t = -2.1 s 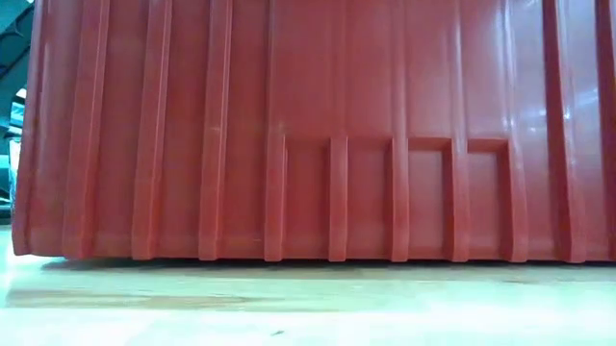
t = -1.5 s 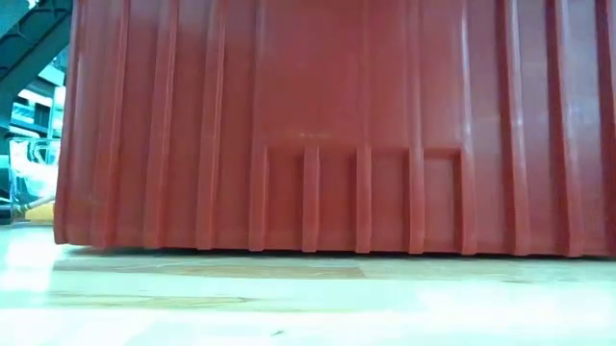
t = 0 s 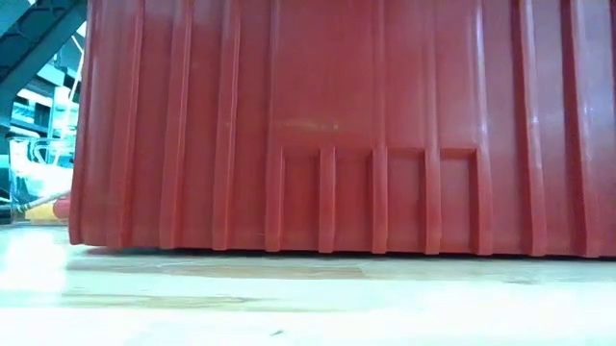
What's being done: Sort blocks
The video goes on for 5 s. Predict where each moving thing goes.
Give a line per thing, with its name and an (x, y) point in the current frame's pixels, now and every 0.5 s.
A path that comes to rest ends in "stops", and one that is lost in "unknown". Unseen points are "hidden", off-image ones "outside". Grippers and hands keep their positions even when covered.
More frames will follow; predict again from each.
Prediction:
red ribbed plastic bin: (364, 121) (354, 124) (344, 126) (344, 126) (336, 126) stops

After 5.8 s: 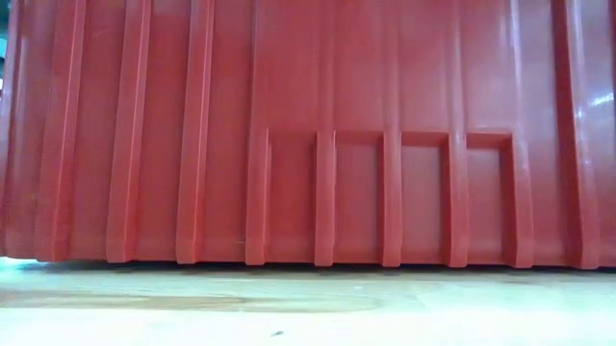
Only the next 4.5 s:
red ribbed plastic bin: (334, 126) (333, 127) (332, 127) (329, 127) (322, 124) (312, 125) (299, 126) stops

